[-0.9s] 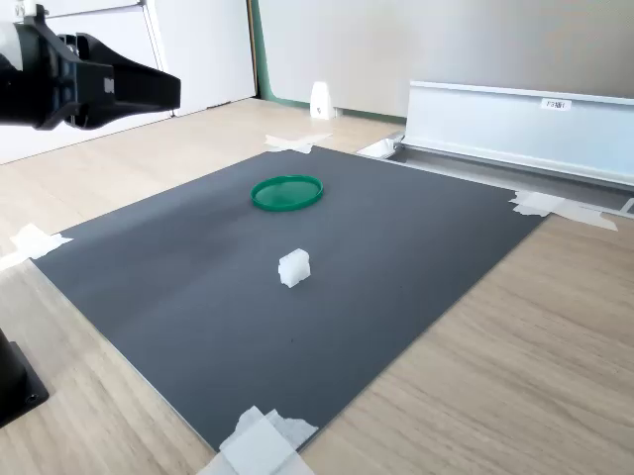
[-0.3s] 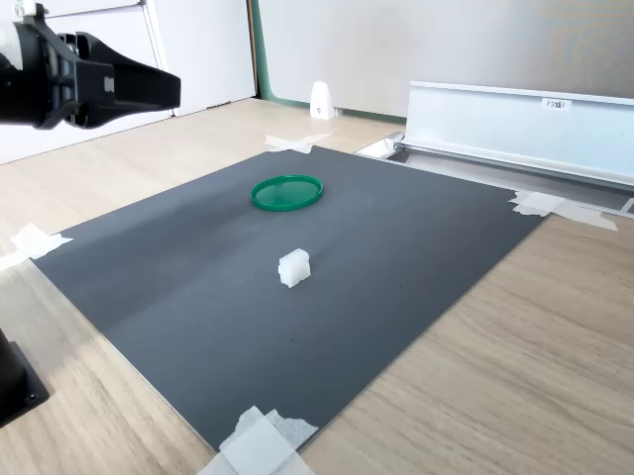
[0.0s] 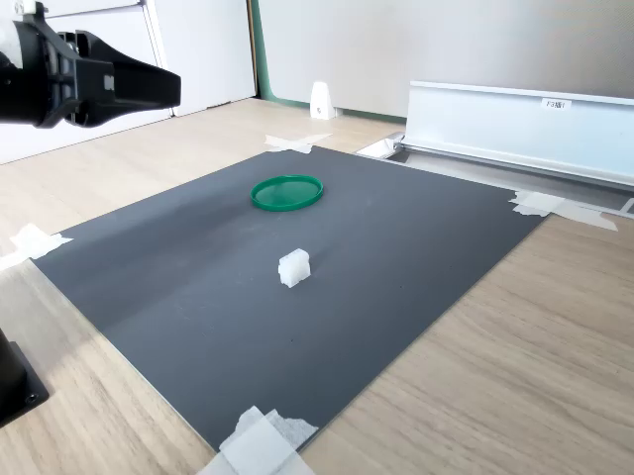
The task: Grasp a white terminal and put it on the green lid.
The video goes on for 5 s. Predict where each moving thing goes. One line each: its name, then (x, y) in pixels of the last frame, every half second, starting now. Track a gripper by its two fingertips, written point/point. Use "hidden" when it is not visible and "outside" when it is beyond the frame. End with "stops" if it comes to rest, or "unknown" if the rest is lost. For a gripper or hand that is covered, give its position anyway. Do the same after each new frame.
white terminal: (294, 268) (294, 268) (294, 268) (294, 268) (294, 268) (294, 268) (294, 268) (294, 268) (293, 264) (292, 256) (289, 229)
gripper: (173, 95)/(173, 95) (171, 75)/(171, 75) (130, 69)/(130, 69) (125, 54)/(125, 54) (121, 134)/(149, 138) (173, 159)/(218, 169) (236, 219)/(282, 237) (270, 239)/(313, 260) (275, 256)/(317, 279) (276, 259)/(314, 279) (281, 228)/(290, 231)

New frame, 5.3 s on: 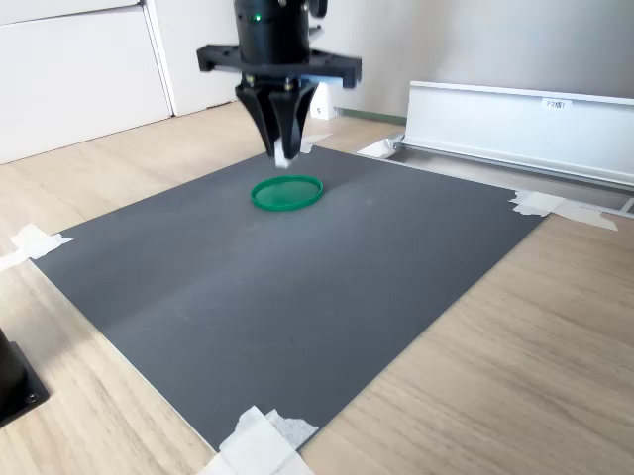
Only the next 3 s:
white terminal: (285, 151) (286, 160) (295, 179) (291, 186) stops
gripper: (280, 149)/(289, 150) (287, 174)/(295, 176) (287, 172)/(304, 175) (282, 166)/(307, 171) (307, 9)/(308, 8) outside (216, 147)/(216, 147)

